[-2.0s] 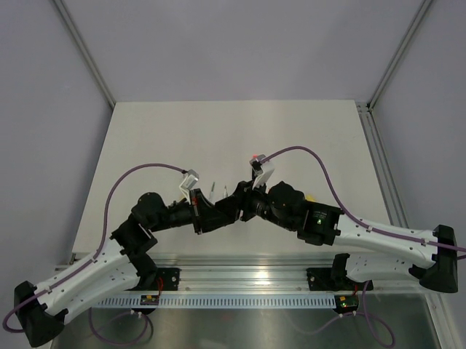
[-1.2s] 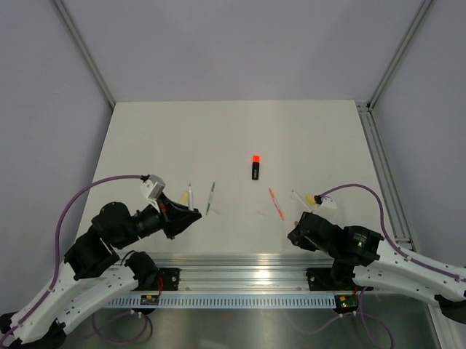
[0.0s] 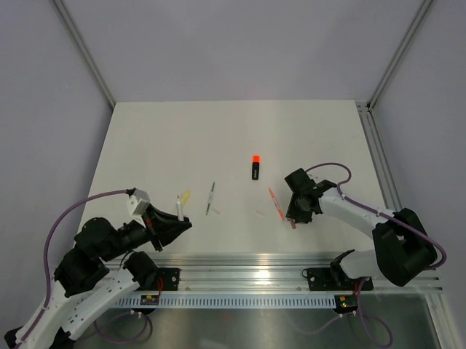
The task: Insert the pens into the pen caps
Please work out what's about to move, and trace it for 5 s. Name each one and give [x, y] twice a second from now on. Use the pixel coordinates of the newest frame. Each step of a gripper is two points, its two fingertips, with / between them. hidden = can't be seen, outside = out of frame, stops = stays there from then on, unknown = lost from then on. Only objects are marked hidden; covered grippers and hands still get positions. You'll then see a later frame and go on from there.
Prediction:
white pen: [181, 212] [178, 214] [178, 214] [178, 215] [178, 215] [178, 217] [197, 212] [215, 209] [224, 215] [233, 220] [238, 217]
brown pen cap: [293, 225] [293, 225] [288, 224] [288, 224] [288, 223] [288, 223] [276, 220] [263, 215] [253, 205] [251, 195] [248, 195]
robot's left gripper: [190, 220]/[191, 222] [188, 222]/[189, 224] [188, 222]/[189, 224] [188, 222]/[189, 224] [188, 224]/[189, 226] [188, 224]/[189, 226] [201, 222]/[202, 224] [222, 221]/[223, 223] [228, 226]/[230, 227] [235, 232]/[236, 233] [241, 227]/[242, 229]
robot's right gripper: [290, 219]/[295, 221] [290, 222]/[299, 224] [288, 223]/[291, 224] [287, 223]/[291, 225] [286, 223]/[291, 224] [288, 223]/[290, 223] [285, 214]/[287, 214] [263, 213]/[264, 213] [253, 204]/[254, 204] [253, 189]/[254, 189] [248, 194]/[250, 195]

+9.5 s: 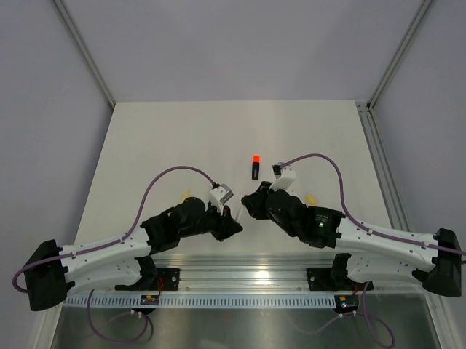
white pen: [238, 217] [238, 216] [237, 215] [233, 196] [221, 189] [220, 198] [225, 212] [226, 214] stops
brown pen cap: [244, 200] [245, 200] [245, 199] [233, 180] [215, 174] [213, 183] [221, 196] hidden hidden hidden hidden
robot's left gripper: [240, 225]/[242, 227] [239, 224]/[241, 225] [240, 221]/[241, 223] [239, 219]/[240, 221] [229, 186]/[230, 189] [232, 206]/[233, 208] [236, 224]/[236, 226] [238, 226]/[239, 228] [238, 225]/[238, 228] stops
robot's right gripper: [244, 199]/[246, 199] [244, 200]/[246, 200] [245, 200]/[247, 200] [238, 204]/[239, 204] [236, 247]/[236, 247] [244, 219]/[258, 209] [228, 183]/[240, 165] [214, 193]/[220, 178] [214, 197]/[218, 187] [214, 194]/[215, 191] [218, 191]/[219, 189]

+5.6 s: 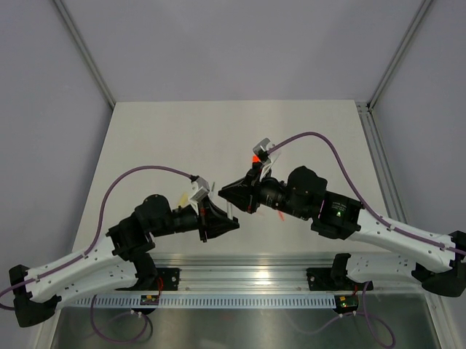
white pen: [230, 212] [230, 216] [230, 219] [230, 223] [228, 226] [221, 235] [218, 236] [222, 235] [219, 218] [216, 211] [219, 208]
brown pen cap: hidden hidden hidden hidden hidden hidden hidden hidden [220, 199] [215, 193] [217, 190]
robot's left gripper: [238, 220]/[239, 222] [238, 224]/[239, 227] [237, 229]/[238, 231] [232, 234]/[233, 236] [231, 236]/[231, 238] [222, 246]/[223, 249] [220, 248]/[221, 250] [228, 239]/[229, 241] [227, 220]/[228, 223] [223, 217]/[223, 219] [225, 213]/[225, 215]
robot's right gripper: [220, 191]/[221, 189] [223, 196]/[225, 194] [226, 201]/[228, 200] [224, 207]/[226, 206] [226, 211]/[227, 210] [221, 222]/[223, 222] [218, 222]/[220, 222] [224, 217]/[225, 216] [210, 215]/[219, 208] [216, 200]/[234, 185] [219, 201]/[231, 192]

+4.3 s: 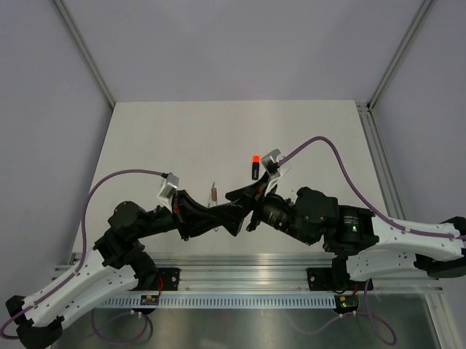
white pen: [216, 212] [218, 209] [220, 206] [222, 206] [230, 198] [248, 178] [277, 162] [278, 157] [275, 162] stops
brown pen cap: [214, 194] [216, 191] [219, 188] [221, 186] [230, 179] [251, 159] [280, 147] hidden [275, 152] stops
robot's left gripper: [224, 217]/[225, 219] [223, 216]/[224, 218] [229, 210]/[229, 212] [231, 210]/[232, 212] [231, 207]/[232, 210] [226, 203]/[237, 217] [220, 217]/[234, 229] [221, 214]/[236, 225] [214, 209]/[231, 219] [208, 208]/[227, 216] [204, 189]/[226, 193]
robot's right gripper: [209, 208]/[225, 194] [220, 193]/[236, 181] [219, 208]/[228, 201] [218, 202]/[224, 197] [221, 195]/[223, 194] [247, 171]/[249, 170] [279, 156]/[281, 156] [277, 151]/[279, 151] [276, 159]/[279, 160] [275, 158]/[285, 160] [274, 167]/[283, 168]

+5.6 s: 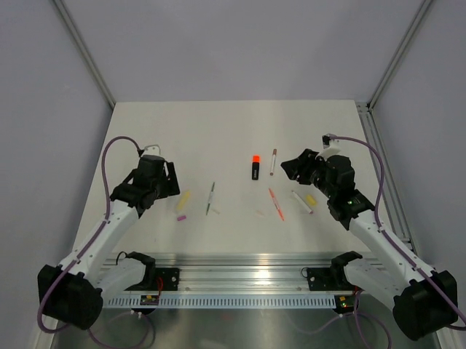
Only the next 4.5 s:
yellow highlighter: [183, 201] [183, 201] [183, 201] [183, 201] [182, 200] [181, 196] [186, 182] [213, 187] [217, 194] [219, 198]
robot's left gripper: [154, 190]/[175, 186] [170, 201]/[187, 201] [173, 198]/[189, 201] [177, 203]/[186, 205] [175, 202]/[187, 204] [180, 201]/[182, 201] [185, 177]/[188, 177] [214, 188]/[216, 189] [216, 194]/[219, 195] [221, 197]/[224, 199]
robot's right gripper: [283, 163]/[292, 165] [283, 164]/[292, 166] [283, 164]/[292, 166] [284, 163]/[293, 165] [284, 163]/[293, 164] [283, 163]/[291, 164] [267, 170]/[275, 170] [236, 183]/[247, 179] [219, 187]/[233, 182] [218, 188]/[227, 185]

